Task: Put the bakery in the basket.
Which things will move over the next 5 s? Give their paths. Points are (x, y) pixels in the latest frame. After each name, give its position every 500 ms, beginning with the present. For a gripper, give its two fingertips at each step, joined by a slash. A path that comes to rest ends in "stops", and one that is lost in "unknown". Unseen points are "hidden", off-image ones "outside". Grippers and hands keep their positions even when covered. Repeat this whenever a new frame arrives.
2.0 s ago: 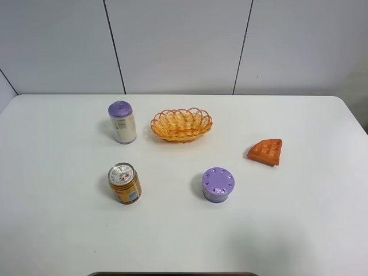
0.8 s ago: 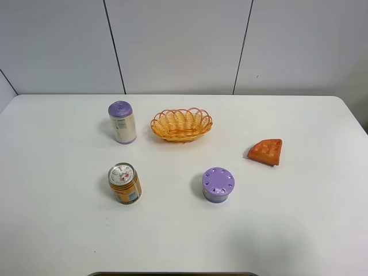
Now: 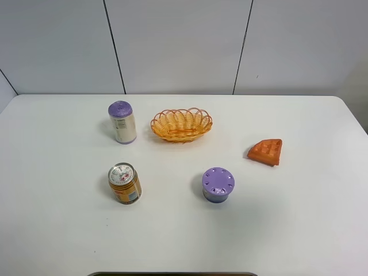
orange-brown waffle wedge: (267, 152) (267, 152) (267, 152) (267, 152) (267, 152) (267, 152) (266, 152) (265, 153) (265, 153) (265, 152) (268, 139)
black robot gripper: outside outside outside (307, 143)/(310, 133) (280, 151)/(283, 139) (268, 162)/(270, 146) (266, 162)/(269, 147) (264, 163)/(267, 148) (263, 164)/(266, 149) (263, 163)/(266, 149) (266, 151)/(269, 137)

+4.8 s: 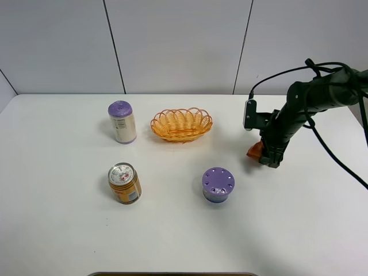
orange-brown waffle wedge: (265, 151) (254, 127) (225, 114) (196, 101) (184, 95) (188, 98) (183, 109) (182, 115) (181, 120) stops
black robot gripper: (263, 162)/(266, 148) (250, 140)/(253, 126) (216, 129)/(219, 116) (182, 119)/(185, 105) (167, 113)/(171, 100) (171, 114)/(176, 101) (169, 123)/(173, 110) (171, 125)/(171, 112) (172, 128)/(169, 114) (173, 121)/(167, 107) (177, 76)/(167, 59)

